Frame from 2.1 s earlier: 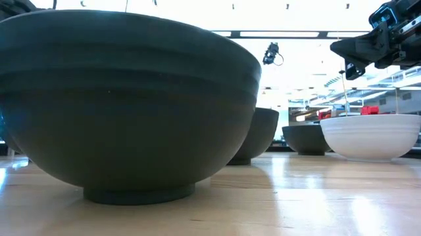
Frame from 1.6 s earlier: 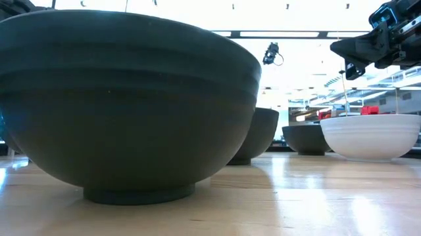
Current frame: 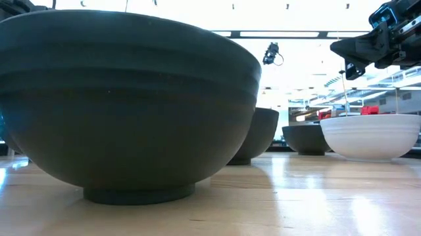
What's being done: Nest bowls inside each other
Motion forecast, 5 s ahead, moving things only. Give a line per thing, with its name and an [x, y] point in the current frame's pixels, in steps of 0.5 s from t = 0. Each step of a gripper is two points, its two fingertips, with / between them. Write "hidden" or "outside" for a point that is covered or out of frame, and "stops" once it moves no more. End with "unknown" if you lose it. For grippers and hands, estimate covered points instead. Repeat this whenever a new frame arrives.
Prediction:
robot's left gripper: [117, 60]/[116, 59] [117, 60]/[116, 60] [117, 60]/[116, 59] [117, 60]/[116, 59] [117, 60]/[116, 59] [117, 60]/[116, 59] [117, 60]/[116, 59] [117, 60]/[116, 58] [117, 60]/[116, 59] [117, 60]/[116, 59] [116, 69]/[116, 68]

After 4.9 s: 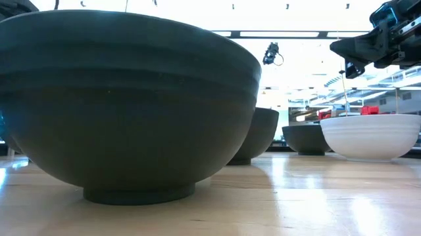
robot's left gripper: [116, 69]/[116, 69] [118, 77]/[118, 76] [131, 77]/[131, 77] [135, 97]/[136, 97] [145, 86]/[146, 85] [151, 73]/[151, 71] [154, 58]/[154, 56] stops
robot's right gripper: [330, 47]/[329, 48] [319, 58]/[319, 59] [294, 61]/[294, 63] [286, 74]/[286, 75] [285, 73]/[286, 74] [288, 77]/[289, 78] [301, 91]/[304, 93] [303, 109]/[307, 110] [305, 123]/[308, 124] [305, 132]/[308, 133] [299, 135]/[299, 135]

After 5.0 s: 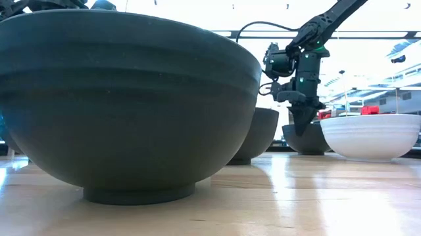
black bowl: [310, 139] [296, 115] [294, 93] [316, 77] [355, 79] [371, 106] [364, 118] [361, 120] stops
white bowl: [370, 138] [370, 138] [370, 138] [370, 138] [370, 138] [373, 137] [366, 138] [362, 138] stops
robot's left gripper: [154, 59]/[154, 57] [154, 59]/[154, 57] [153, 65]/[153, 64] [153, 65]/[153, 63] [153, 65]/[153, 63] [153, 65]/[153, 63] [151, 71]/[152, 70] [151, 74]/[151, 72] [150, 76]/[150, 75] [148, 83]/[148, 82] [149, 91]/[150, 90]
robot's right gripper: [299, 135]/[299, 135] [293, 120]/[293, 120] [278, 79]/[278, 79] [310, 70]/[310, 70] [349, 69]/[349, 69] [365, 107]/[365, 107] [353, 117]/[353, 117] [348, 119]/[350, 119] [344, 108]/[347, 110] [361, 64]/[365, 70] outside

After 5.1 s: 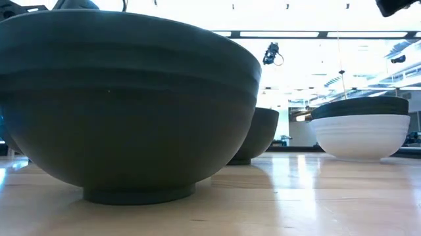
white bowl: hidden hidden hidden hidden hidden [409, 76] [373, 62] [340, 63] [348, 72] [357, 90] [355, 103]
robot's right gripper: outside outside outside outside outside outside [366, 55]/[366, 55] [346, 63]/[346, 63] [369, 81]/[369, 81] [368, 95]/[368, 95] [379, 118]/[379, 118]

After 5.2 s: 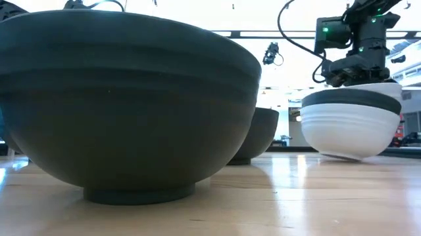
black bowl: [351, 117] [350, 119] [349, 121] [348, 123] [348, 121] [346, 121] stops
white bowl: [353, 108] [351, 103] [349, 99] [347, 96] [346, 103] [345, 108] [344, 112] stops
robot's left gripper: [145, 95]/[146, 94] [145, 95]/[146, 95] [145, 96]/[146, 95] [145, 96]/[146, 95] [144, 97]/[145, 96] [144, 97]/[145, 97] [144, 97]/[145, 97] [144, 97]/[145, 97] [143, 98]/[145, 97] [145, 109]/[146, 108] [147, 110]/[148, 109]
robot's right gripper: [365, 118]/[365, 118] [354, 107]/[354, 107] [359, 104]/[359, 104] [361, 111]/[361, 111] [358, 114]/[358, 114] [357, 116]/[363, 118] [346, 104]/[352, 107] [350, 107]/[354, 108] [351, 107]/[354, 108] [348, 106]/[355, 109] [340, 85]/[348, 88]

